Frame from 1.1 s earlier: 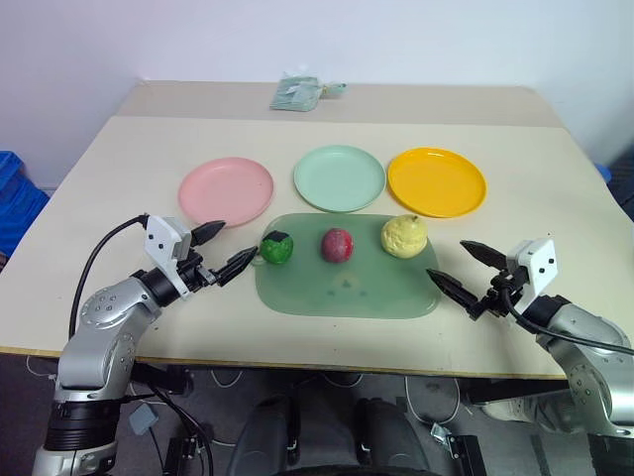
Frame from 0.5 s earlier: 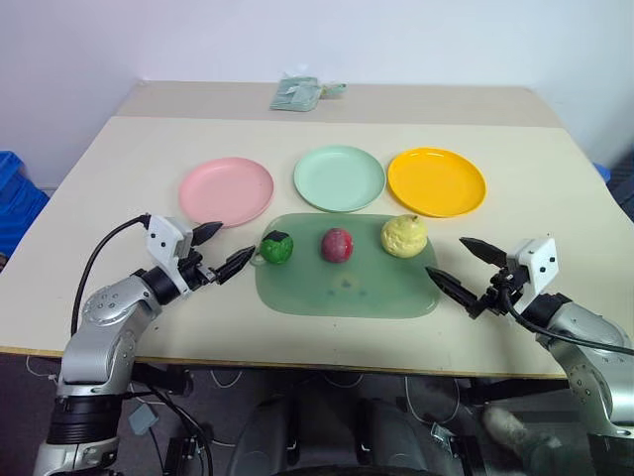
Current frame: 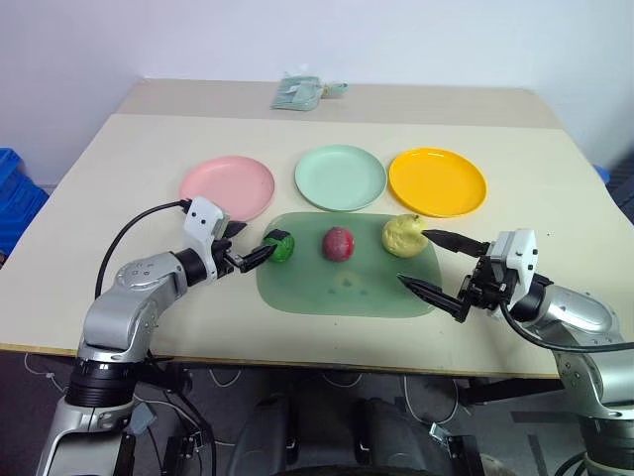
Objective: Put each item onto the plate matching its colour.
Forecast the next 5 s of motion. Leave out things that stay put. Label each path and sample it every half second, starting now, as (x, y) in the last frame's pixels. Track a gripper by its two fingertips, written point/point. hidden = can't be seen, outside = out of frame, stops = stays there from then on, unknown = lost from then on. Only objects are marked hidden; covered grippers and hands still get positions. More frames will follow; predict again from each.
green fruit with dark patch: (276, 247) (278, 247) (282, 235) (295, 179) (317, 166) (334, 155) (353, 159) (362, 162) stops
red fruit: (338, 245) (338, 245) (338, 245) (338, 245) (338, 243) (331, 243) (335, 243) (339, 243) (338, 243) (338, 241) (322, 231)
left gripper: (247, 224)/(276, 245) (267, 228)/(293, 248) (282, 222)/(304, 239) (293, 166)/(313, 179) (305, 161)/(325, 172) (279, 174)/(307, 195) (285, 205)/(311, 234) (321, 223)/(343, 256) (332, 225)/(352, 257) (331, 226)/(348, 255) (318, 228)/(333, 249)
right gripper: (421, 232)/(397, 275) (421, 238)/(397, 282) (425, 244)/(400, 288) (437, 238)/(408, 278) (446, 207)/(409, 242) (422, 205)/(388, 242) (398, 207)/(367, 247) (406, 216)/(374, 255) (451, 247)/(413, 285) (483, 266)/(442, 306) (473, 257)/(434, 296)

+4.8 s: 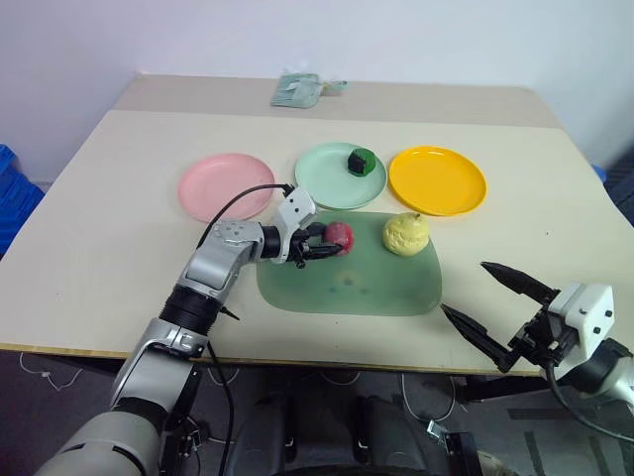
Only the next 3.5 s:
green fruit with dark patch: (362, 162) (362, 162) (362, 162) (362, 162) (356, 161) (349, 160) (349, 160) (357, 160)
red fruit: (338, 239) (297, 220) (257, 200) (228, 183) (225, 185) (219, 186) (217, 185) (224, 183)
yellow pear: (405, 234) (405, 234) (405, 234) (405, 234) (395, 230) (395, 195) (435, 173) (437, 171)
left gripper: (331, 227)/(344, 247) (300, 229)/(318, 252) (269, 230)/(291, 257) (250, 241)/(270, 278) (246, 246)/(269, 284) (246, 244)/(269, 283) (236, 227)/(268, 259) (215, 227)/(256, 251)
right gripper: (480, 263)/(441, 303) (461, 247)/(423, 285) (441, 232)/(406, 267) (426, 212)/(393, 245) (413, 210)/(384, 238) (412, 179)/(383, 200) (436, 165)/(416, 170) (451, 129)/(413, 158)

